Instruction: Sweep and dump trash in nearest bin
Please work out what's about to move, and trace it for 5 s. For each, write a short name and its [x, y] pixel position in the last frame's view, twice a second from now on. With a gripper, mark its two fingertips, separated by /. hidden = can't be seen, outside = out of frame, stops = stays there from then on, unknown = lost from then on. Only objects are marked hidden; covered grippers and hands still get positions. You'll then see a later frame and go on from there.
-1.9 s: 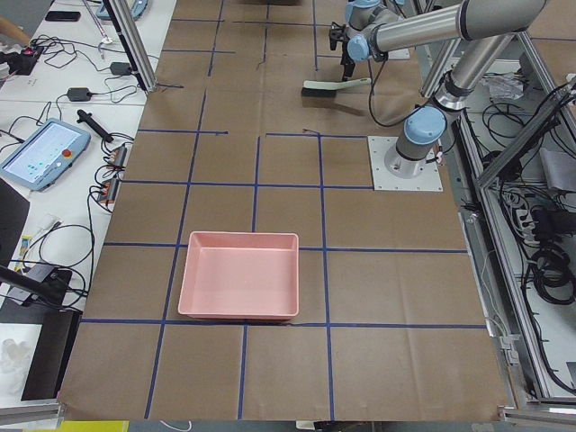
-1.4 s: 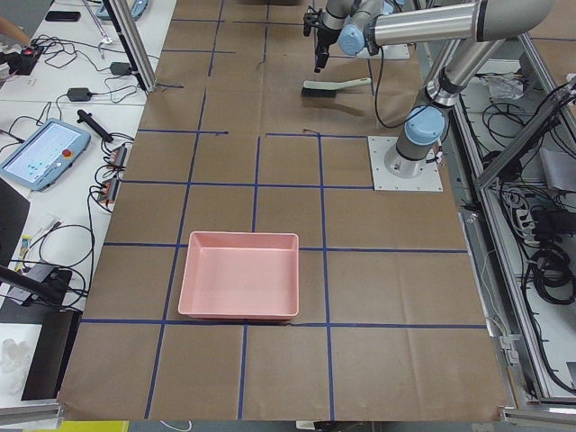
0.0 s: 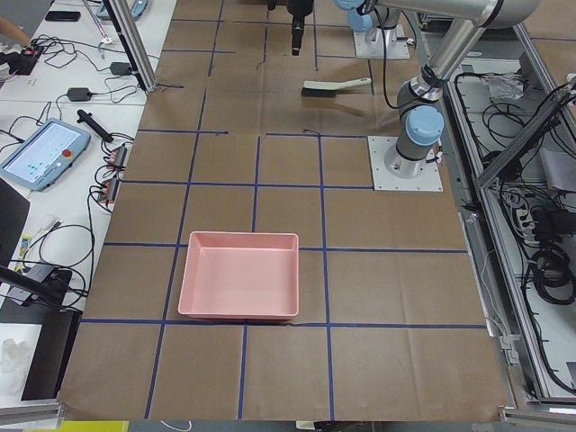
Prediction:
robot's left gripper: [294, 56]/[296, 37] [291, 65]/[294, 48] stops

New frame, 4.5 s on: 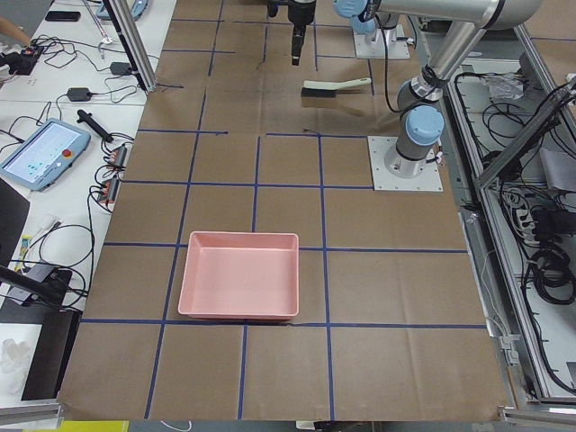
pale green dustpan: hidden hidden hidden hidden hidden hidden [221, 13] [230, 37] [238, 60] [231, 70] [230, 75]
robot's right gripper: outside outside outside outside outside outside [256, 5]/[254, 1] [264, 33]/[263, 29] [269, 54]/[268, 50] [260, 67]/[260, 62] [261, 74]/[262, 69]

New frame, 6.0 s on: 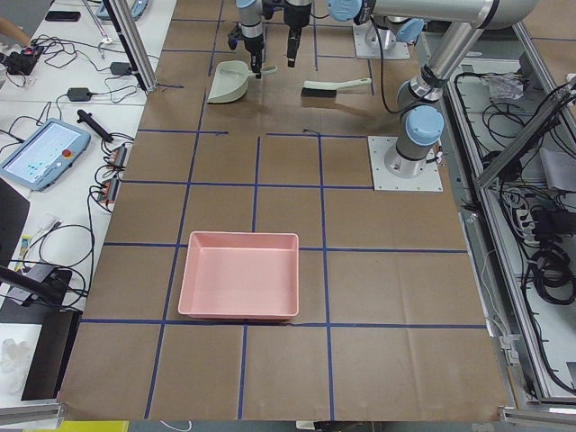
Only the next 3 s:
robot's right gripper: [260, 79]/[261, 74] [257, 80]/[258, 75] [257, 81]/[258, 75] [254, 78]/[257, 67] [253, 59]/[255, 47] [259, 23]/[259, 11] outside

